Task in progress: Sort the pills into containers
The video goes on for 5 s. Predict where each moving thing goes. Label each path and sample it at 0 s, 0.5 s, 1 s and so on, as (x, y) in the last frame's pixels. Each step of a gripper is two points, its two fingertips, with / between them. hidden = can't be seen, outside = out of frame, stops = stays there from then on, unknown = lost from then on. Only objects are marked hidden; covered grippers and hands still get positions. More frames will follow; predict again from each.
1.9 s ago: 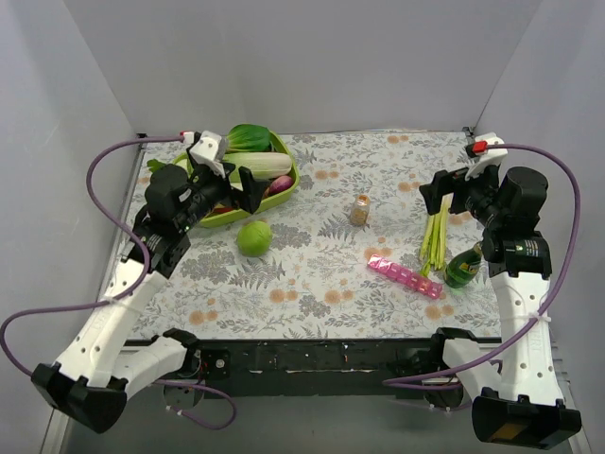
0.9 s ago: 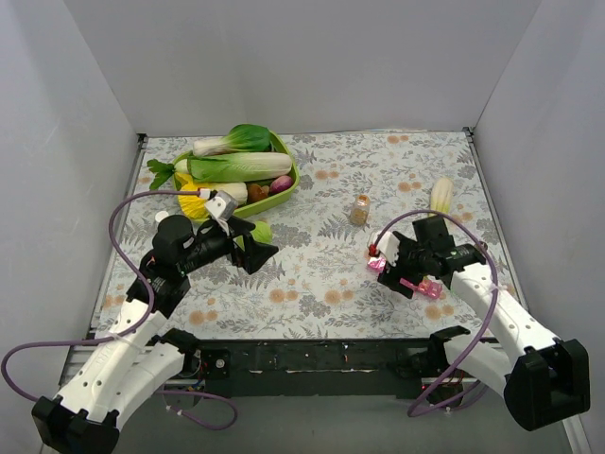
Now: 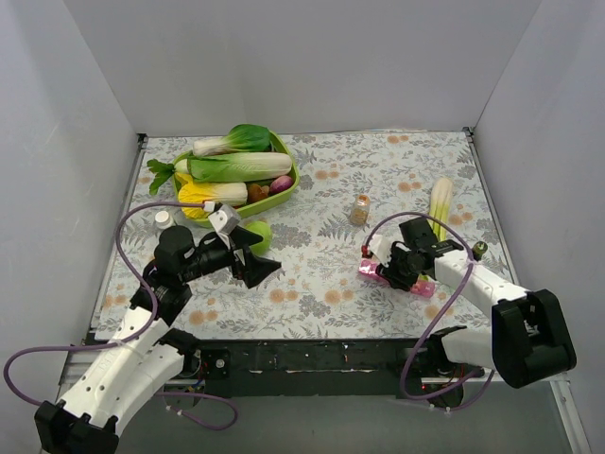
pink pill organizer: (397, 278) (346, 290) (335, 291) stops
robot's left gripper: (262, 238)/(281, 262) (272, 256)/(287, 267) (271, 256)/(286, 276) (298, 279)/(305, 310) (305, 286)/(310, 314) (307, 291)/(311, 306) stops
robot's right gripper: (392, 284)/(396, 273) (341, 297)/(338, 283) (338, 293)/(331, 263) (345, 303)/(335, 274) (340, 303)/(331, 277) (340, 302)/(334, 280) (336, 300)/(331, 277) (335, 298)/(330, 277) (337, 298)/(332, 279) stops

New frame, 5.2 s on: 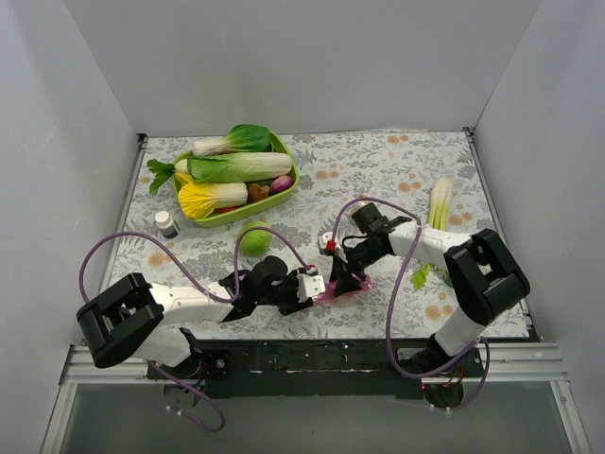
robot's left gripper: (306, 289)/(309, 303) (306, 290)/(308, 304) (307, 292)/(310, 306) (311, 290)/(314, 304) (312, 290)/(315, 303) (313, 289)/(316, 303) (309, 279)/(318, 304) (283, 233)/(309, 257) (156, 213)/(188, 195) (142, 225)/(167, 202) (155, 226)/(178, 211)
robot's right gripper: (333, 293)/(330, 280) (334, 284)/(332, 271) (332, 265)/(332, 258) (343, 257)/(344, 246) (339, 268)/(339, 268) (336, 267)/(336, 267) (348, 246)/(349, 239) (358, 253)/(361, 230) (359, 249)/(364, 225) stops

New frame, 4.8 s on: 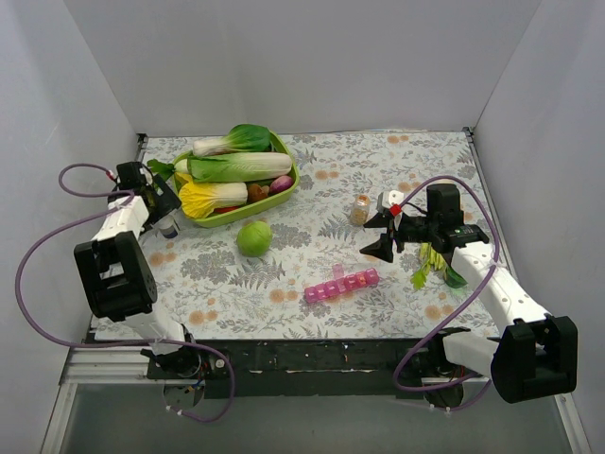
white pill bottle with dark label: (166, 225) (170, 214) (173, 203) (263, 211) (343, 235) (347, 236) (345, 249) (344, 263) (343, 267) (347, 262) (350, 258)
white bottle cap: (163, 218) hidden hidden hidden hidden hidden hidden (330, 266) (329, 266) (334, 260) (336, 255)
robot's left gripper: (151, 227)/(175, 207) (157, 226)/(175, 214) (149, 221)/(163, 212) (252, 198)/(266, 197) (331, 231)/(342, 232) (334, 229)/(345, 228) (320, 229)/(340, 232) (314, 244)/(322, 281) (332, 256)/(336, 282) (332, 257)/(338, 266) (332, 259)/(341, 252)
robot's right gripper: (360, 249)/(364, 225) (359, 250)/(363, 225) (359, 252)/(362, 227) (359, 254)/(356, 221) (338, 249)/(342, 218) (336, 251)/(341, 225) (337, 267)/(336, 247) (341, 281)/(336, 260) (340, 281)/(335, 261) (341, 278)/(338, 257) (341, 271)/(341, 251)

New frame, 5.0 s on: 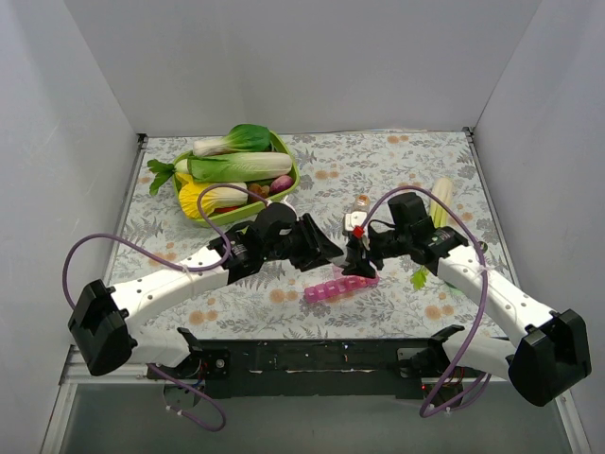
robot's left gripper: (332, 259)/(341, 252) (317, 271)/(340, 270) (315, 252)/(324, 292) (332, 250)/(338, 279) (336, 260)/(339, 272) (331, 262)/(340, 261) (331, 267)/(351, 252) (309, 263)/(324, 290) (325, 243)/(332, 281) (337, 252)/(341, 272) (336, 251)/(342, 260)

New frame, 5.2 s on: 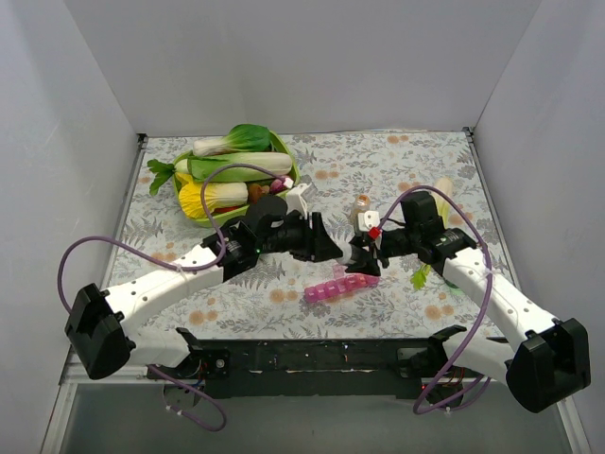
white pill bottle with dark label: (354, 254) (352, 252) (355, 248) (359, 242) (371, 213) (385, 181) (370, 209) (363, 263) (360, 273) stops
white bottle cap: (338, 251) hidden hidden hidden hidden (255, 296) stops
robot's left gripper: (332, 249)/(341, 251) (325, 242)/(334, 237) (261, 291)/(273, 289) (244, 298)/(266, 293) (247, 281)/(279, 277) (250, 265)/(282, 264) (267, 251)/(293, 270) (274, 260)/(294, 288) (262, 248)/(285, 278) (251, 241)/(278, 269) (249, 240)/(276, 267)
robot's right gripper: (344, 268)/(343, 248) (347, 266)/(347, 246) (351, 262)/(353, 243) (353, 257)/(355, 237) (380, 142)/(391, 127) (394, 150)/(398, 127) (363, 226)/(366, 205) (361, 282)/(359, 261) (365, 288)/(361, 269) stops

